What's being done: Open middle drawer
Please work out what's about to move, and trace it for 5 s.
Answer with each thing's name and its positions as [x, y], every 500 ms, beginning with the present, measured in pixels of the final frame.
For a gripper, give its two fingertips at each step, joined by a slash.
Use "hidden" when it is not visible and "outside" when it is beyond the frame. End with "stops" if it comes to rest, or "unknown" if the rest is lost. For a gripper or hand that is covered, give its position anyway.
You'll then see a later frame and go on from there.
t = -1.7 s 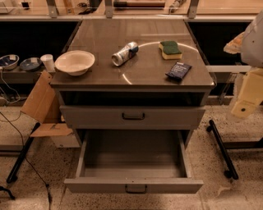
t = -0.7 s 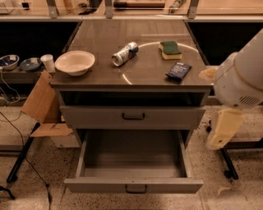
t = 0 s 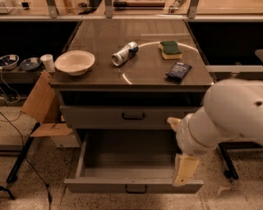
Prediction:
robot gripper: [168, 120]/[178, 184] [160, 133]/[171, 195] [159, 139]/[174, 199] [162, 141]/[180, 198] [167, 143]/[184, 196] [171, 147]/[186, 197] [175, 151]/[187, 198] [179, 153]/[189, 200] [177, 153]/[186, 200] [174, 153]/[181, 199] [171, 151]/[176, 196]

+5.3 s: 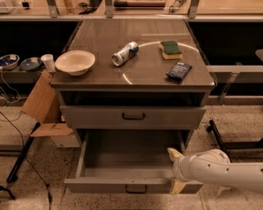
grey drawer with black handle: [134, 163] [134, 163] [134, 163] [134, 163] [134, 163] [134, 163] [134, 163] [134, 160] [134, 157] stops
robot gripper: [169, 149]/[173, 194] [167, 145]/[170, 189] [166, 142]/[169, 185] [167, 144]/[170, 188] [166, 145]/[169, 188] [165, 144]/[168, 187] [164, 144]/[167, 187] [163, 139]/[164, 181] [161, 135]/[162, 176] [158, 132]/[158, 170] [157, 133]/[159, 171]

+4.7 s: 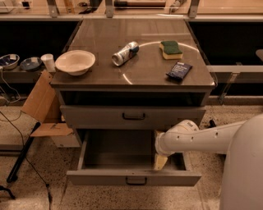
robot gripper: [156, 132]/[157, 169] [158, 134]/[160, 172] [163, 137]/[165, 177] [169, 142]/[170, 184] [173, 148]/[174, 190] [174, 153]/[175, 192] [172, 158]/[173, 187] [170, 164]/[170, 181] [170, 166]/[170, 180] [169, 166]/[169, 179] [167, 165]/[167, 176]

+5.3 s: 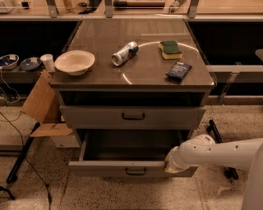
grey drawer with black handle: [134, 150] [134, 149] [134, 148] [134, 147] [134, 145] [134, 143] [134, 141] [134, 141] [134, 140] [134, 139] [134, 137]
robot gripper: [166, 160]/[166, 171] [165, 159]/[166, 169] [165, 158]/[165, 168] [164, 156]/[164, 166] [163, 154]/[164, 163] [162, 152]/[163, 160] [162, 150]/[162, 159] [161, 149]/[162, 157] [161, 148]/[161, 157] [160, 146]/[160, 155] [158, 143]/[158, 151]

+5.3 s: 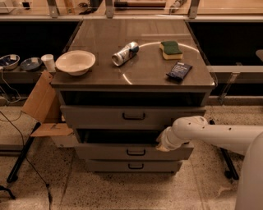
robot gripper: [157, 141]/[157, 148] [158, 142]/[158, 151] [161, 146]/[160, 156] [163, 152]/[162, 158] [163, 155]/[163, 159] [161, 152]/[161, 156] [159, 149]/[159, 154] [159, 148]/[159, 152] [159, 147]/[159, 151] stops

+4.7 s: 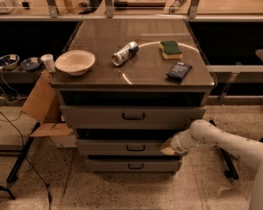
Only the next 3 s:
robot gripper: [160, 148]/[161, 151] [160, 147]/[161, 151] [161, 147]/[162, 151] [162, 148]/[163, 152] [163, 149]/[164, 153] [164, 151]/[164, 154] [165, 152]/[166, 155]

